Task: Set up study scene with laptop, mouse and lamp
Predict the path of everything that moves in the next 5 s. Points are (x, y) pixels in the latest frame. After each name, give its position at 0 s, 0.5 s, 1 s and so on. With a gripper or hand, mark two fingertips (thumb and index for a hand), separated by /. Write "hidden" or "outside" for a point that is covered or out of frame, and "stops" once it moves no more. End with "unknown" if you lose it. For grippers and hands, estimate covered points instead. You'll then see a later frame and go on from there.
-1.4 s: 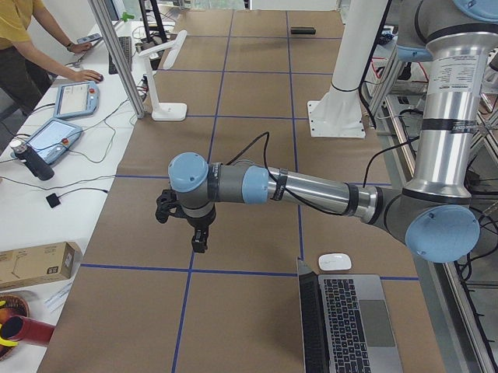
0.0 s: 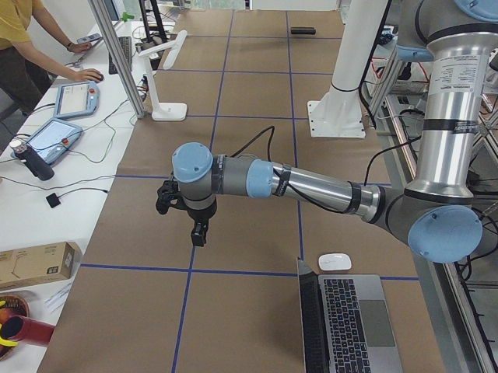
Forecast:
grey open laptop: (348, 329) (348, 329) (348, 329) (348, 329) (348, 329) (348, 329) (348, 329) (348, 330) (347, 331) (346, 332) (337, 333)
hand on the left: (83, 51)/(92, 46) (83, 51)/(92, 46) (83, 51)/(92, 46) (83, 51)/(92, 46) (83, 51)/(91, 45) (83, 51)/(91, 45) (90, 47)/(98, 42) (97, 43)/(104, 40) stops
robot's left gripper: (203, 241)/(209, 214) (201, 248)/(208, 220) (204, 261)/(209, 232) (223, 280)/(215, 250) (275, 307)/(251, 284) (310, 308)/(281, 297) (310, 307)/(282, 300) (307, 314)/(282, 309) (308, 316)/(291, 313) (306, 315)/(300, 314) (299, 313)/(297, 313)

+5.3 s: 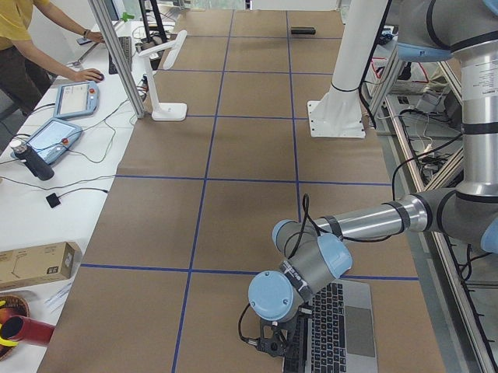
grey open laptop: (329, 333) (293, 314) (259, 292) (244, 252) (229, 211) (221, 178) (222, 158) (223, 137) (222, 123) (220, 119) (218, 117)
hand on the left: (98, 41)/(104, 39) (89, 36)/(96, 33) (82, 32)/(89, 28) (83, 34)/(90, 31) (84, 37)/(92, 33) (86, 39)/(94, 36) (90, 40)/(98, 37) (95, 42)/(102, 39) stops
robot's left gripper: (287, 310)/(286, 310) (259, 296)/(258, 296) (229, 267)/(228, 267) (208, 220)/(207, 220) (197, 174)/(196, 174) (196, 140)/(195, 140) (203, 114)/(202, 114) (204, 100)/(203, 100) (199, 89)/(198, 89) stops

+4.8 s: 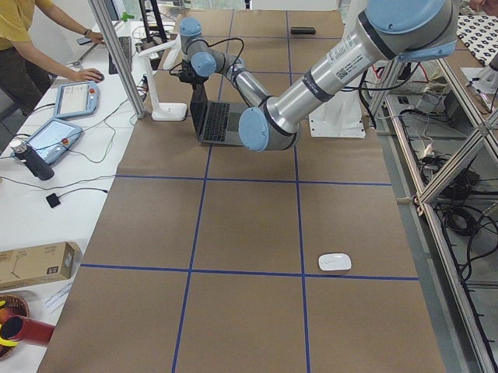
robot's left gripper: (196, 89)/(195, 89) (198, 92)/(193, 91) (205, 90)/(187, 87) (216, 93)/(196, 89) (229, 108)/(210, 99) (236, 135)/(220, 121) (228, 171)/(217, 153) (220, 203)/(216, 182) (211, 240)/(218, 216) (210, 255)/(220, 230) (213, 258)/(222, 233)
robot's right gripper: (249, 10)/(251, 3) (249, 10)/(250, 3) (249, 10)/(250, 3) (248, 9)/(249, 2) (247, 8)/(247, 1) (253, 8)/(253, 1) (257, 8)/(258, 1) (258, 6)/outside (262, 2)/outside outside (275, 1)/outside

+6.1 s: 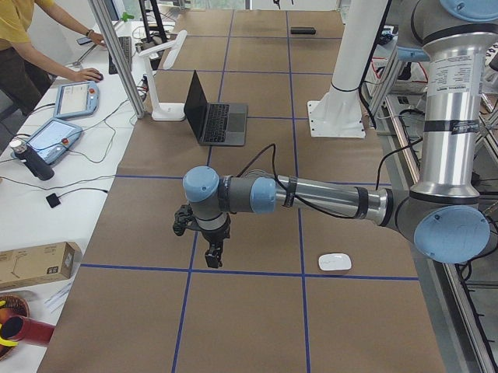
black mouse pad: (303, 30) (303, 30) (303, 30) (303, 30) (303, 30) (303, 30) (300, 31) (294, 32) (289, 34) (280, 40) (267, 49)
hand on the left: (99, 44)/(105, 42) (97, 43)/(104, 41) (92, 39)/(100, 37) (85, 38)/(94, 36) (72, 43)/(80, 42) (59, 48)/(67, 48) (57, 49)/(65, 48) (64, 45)/(72, 41) (70, 41)/(79, 35) (73, 39)/(83, 32) (74, 39)/(83, 31)
robot's right gripper: (281, 10)/(293, 6) (287, 19)/(298, 13) (291, 25)/(302, 17) (290, 29)/(300, 21) (292, 31)/(301, 23) (292, 33)/(301, 25) (295, 32)/(299, 28) (295, 30)/(295, 30) (290, 27)/(290, 27) (271, 30)/(271, 30) (256, 30)/(256, 30)

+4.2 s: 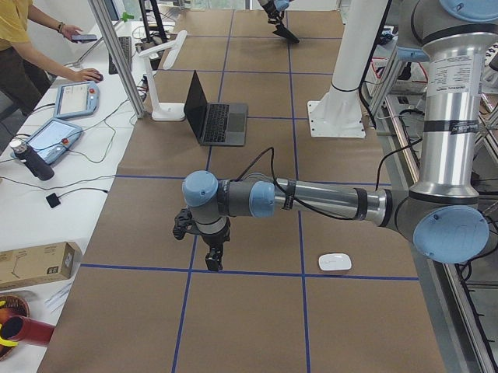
black mouse pad: (286, 34) (274, 44) (262, 54) (252, 62) (248, 69) (244, 75) (244, 83) (245, 88) (242, 87) (240, 86) (238, 85)
smartphone: (84, 37) (84, 37) (84, 37) (84, 37) (83, 35) (83, 34) (81, 30) (77, 23) (73, 14) hidden hidden
hand on the left: (73, 40)/(82, 32) (73, 39)/(83, 31) (74, 39)/(84, 31) (74, 39)/(84, 30) (74, 39)/(84, 28) (74, 38)/(83, 27) (72, 35)/(81, 24) (68, 29)/(76, 18) (62, 20)/(70, 10) outside outside
robot's right gripper: (283, 28)/(283, 28) (262, 31)/(262, 31) (254, 31)/(254, 31) (254, 51)/(254, 51) (246, 57)/(246, 57) (238, 60)/(238, 60) (234, 75)/(234, 75) (234, 80)/(234, 80) (230, 82)/(230, 82) (227, 83)/(227, 83) (225, 82)/(227, 81)

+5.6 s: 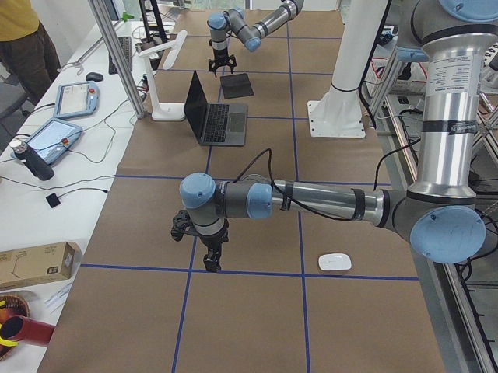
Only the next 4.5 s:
robot's left gripper: (218, 268)/(225, 242) (215, 265)/(223, 240) (220, 260)/(228, 235) (240, 253)/(248, 228) (260, 250)/(268, 225) (297, 270)/(298, 243) (319, 280)/(315, 252) (302, 266)/(299, 240) (309, 260)/(307, 236) (319, 265)/(317, 241)
robot's right gripper: (218, 79)/(232, 76) (220, 69)/(232, 64) (228, 54)/(235, 47) (236, 34)/(237, 26) (245, 22)/(245, 15) stops

